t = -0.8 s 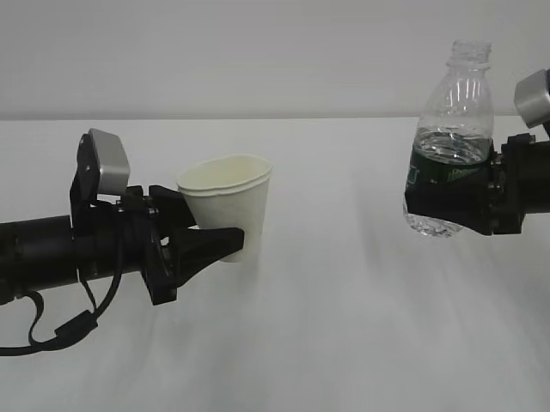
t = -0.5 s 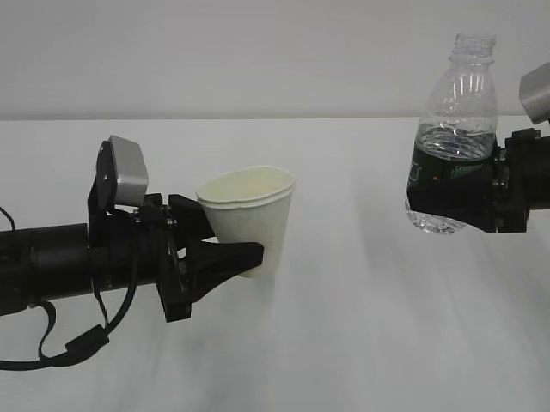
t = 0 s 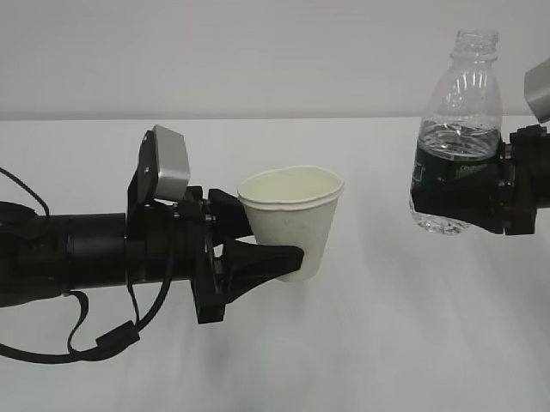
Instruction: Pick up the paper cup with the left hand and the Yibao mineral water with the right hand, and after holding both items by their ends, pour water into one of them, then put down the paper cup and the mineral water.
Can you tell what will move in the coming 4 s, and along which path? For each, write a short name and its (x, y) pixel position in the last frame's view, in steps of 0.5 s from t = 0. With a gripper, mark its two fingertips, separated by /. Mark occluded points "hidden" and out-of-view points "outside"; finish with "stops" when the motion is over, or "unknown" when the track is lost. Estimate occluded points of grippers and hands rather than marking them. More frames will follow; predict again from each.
white paper cup: (291, 221) (292, 229) (296, 241) (304, 250) (322, 250) (335, 251) (337, 254) (342, 259) (345, 261)
clear water bottle with green label: (457, 140) (459, 143) (461, 145) (463, 146) (443, 151) (424, 155) stops
robot's left gripper: (287, 226)/(300, 256) (286, 233)/(299, 263) (290, 260)/(302, 289) (293, 251)/(305, 282) (327, 247)/(340, 281) (328, 256)/(340, 290) (328, 258)/(339, 290) (330, 260)/(341, 291) (335, 264)/(346, 296)
robot's right gripper: (414, 199)/(423, 174) (416, 203)/(426, 178) (423, 207)/(431, 178) (429, 206)/(438, 178) (402, 215)/(410, 184) (398, 211)/(408, 180) (404, 206)/(411, 170) (406, 207)/(410, 168) (408, 209)/(408, 167)

